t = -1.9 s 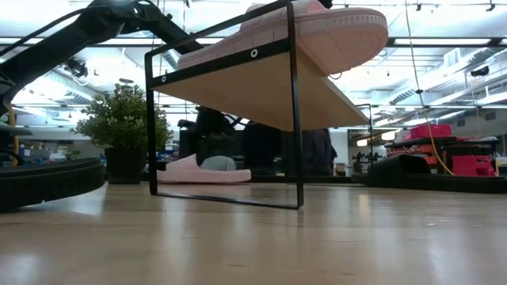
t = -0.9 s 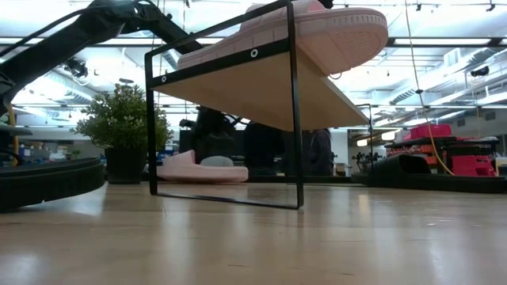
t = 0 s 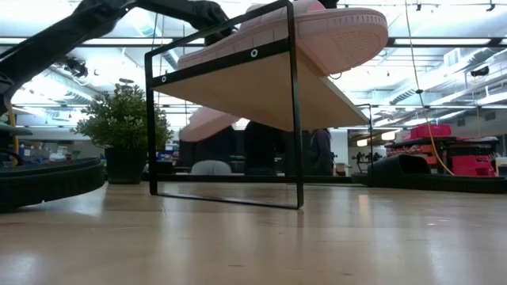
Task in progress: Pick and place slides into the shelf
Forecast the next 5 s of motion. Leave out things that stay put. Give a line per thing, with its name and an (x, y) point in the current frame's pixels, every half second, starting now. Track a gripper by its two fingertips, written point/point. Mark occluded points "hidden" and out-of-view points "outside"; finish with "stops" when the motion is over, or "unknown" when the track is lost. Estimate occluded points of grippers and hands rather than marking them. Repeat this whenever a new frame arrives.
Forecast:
pink slide sandal: (222, 113) (230, 103) (238, 93) (244, 86) (246, 85) (247, 85) (250, 85) (252, 83) (247, 82) (243, 82) (242, 82)
wooden shelf with black frame: (255, 105) (255, 105) (255, 105) (255, 105) (255, 105) (255, 105) (255, 105) (253, 106) (249, 108) stops
pink slide sandal: (287, 41) (287, 41) (287, 41) (287, 41) (287, 41) (287, 41) (286, 41) (282, 42) (273, 46) (266, 50) (266, 50)
robot's left gripper: (215, 112)/(216, 112) (221, 94)/(222, 94) (234, 79)/(235, 79) (237, 68)/(238, 68) (241, 61)/(242, 61) (242, 61)/(243, 61) (251, 65)/(252, 65) (258, 74)/(260, 74) (257, 77)/(258, 76) (245, 73)/(246, 73) (243, 68)/(243, 68)
robot's right gripper: (286, 17)/(295, 32) outside/(304, 16) outside/(328, 3) stops

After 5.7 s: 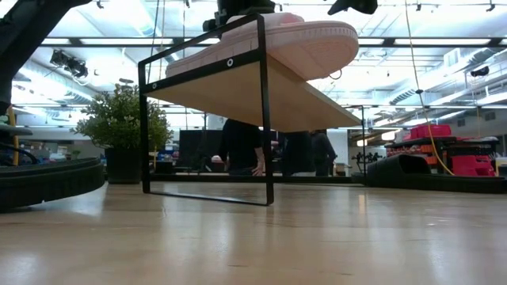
pink slide sandal: (242, 82) (236, 86) (229, 91) (230, 90) (231, 89) (233, 89) (237, 87) (247, 82) (253, 81) (258, 81) (258, 81)
robot's left gripper: (240, 67)/(241, 67) (240, 68)/(240, 68) (227, 84)/(228, 84) (231, 74)/(232, 74) (232, 74)/(233, 74) (237, 77)/(238, 77) (241, 78)/(242, 78) (246, 78)/(248, 78) (250, 77)/(254, 76) (251, 77)/(260, 75) (252, 69)/(267, 64)

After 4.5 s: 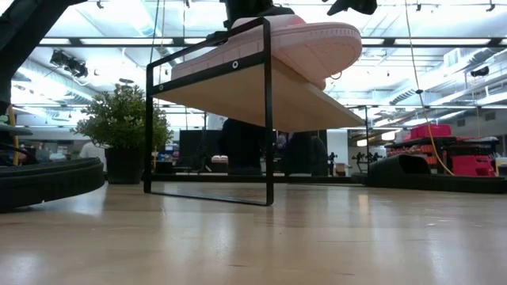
robot's left gripper: (251, 77)/(260, 75) (252, 69)/(267, 64) (271, 25)/(289, 12) (268, 25)/(289, 11) outside outside outside outside outside outside outside
robot's right gripper: outside/(328, 3) outside/(328, 3) outside/(347, 6) (374, 19)/(381, 32) (397, 15)/(406, 30) (399, 13)/(409, 28) (399, 8)/(410, 25) outside/(413, 17) outside/(416, 13) (404, 11)/(417, 26) (413, 44)/(429, 51)

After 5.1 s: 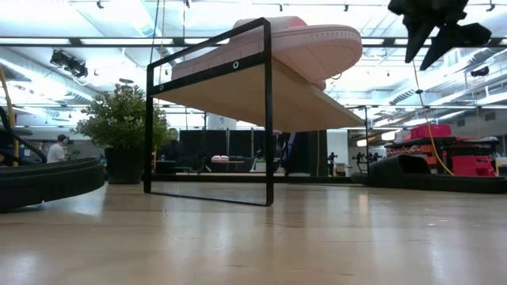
black slide sandal: (432, 176) (432, 176) (432, 176) (432, 176) (432, 176) (432, 176) (431, 164) (431, 150) (426, 123) (399, 86) (366, 65)
robot's right gripper: (411, 49)/(427, 55) (398, 66)/(413, 71) (397, 97)/(414, 103) (405, 115)/(423, 124) (413, 134)/(430, 144) (411, 142)/(427, 151) (400, 151)/(412, 158) (410, 141)/(411, 142) (402, 105)/(403, 106) (379, 58)/(380, 59) (355, 34)/(355, 35)

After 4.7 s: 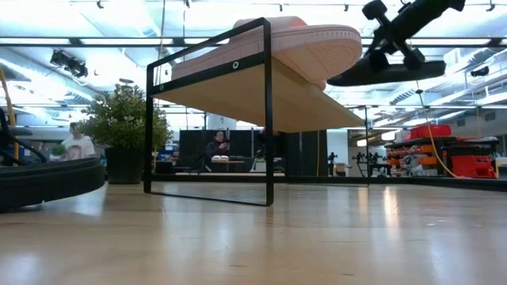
black slide sandal: (385, 72) (354, 60) (334, 74) (317, 87) (316, 96) (316, 99) (312, 98) (307, 97) (302, 97) (298, 98) hidden
robot's right gripper: (368, 47)/(368, 47) (342, 24)/(342, 25) (305, 33)/(305, 34) (296, 51)/(296, 52) (292, 68)/(292, 69) (293, 72)/(293, 73) (291, 69)/(291, 70) (289, 62)/(289, 63) (284, 54)/(284, 55) (285, 71)/(285, 72) (283, 82)/(284, 83)

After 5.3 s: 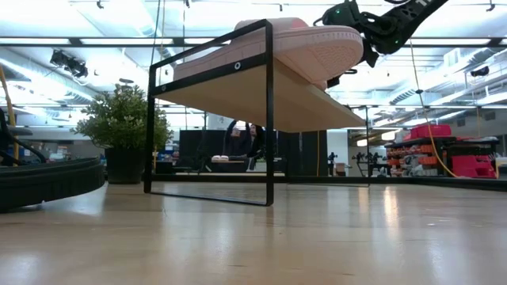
robot's right gripper: (283, 84)/(284, 85) (285, 85)/(286, 89) (284, 86)/(288, 94) (287, 82)/(293, 89) (288, 83)/(294, 90) (288, 85)/(295, 91) (290, 87)/(296, 92) (292, 89)/(297, 94) (297, 82)/(304, 88) (316, 52)/(326, 61) outside

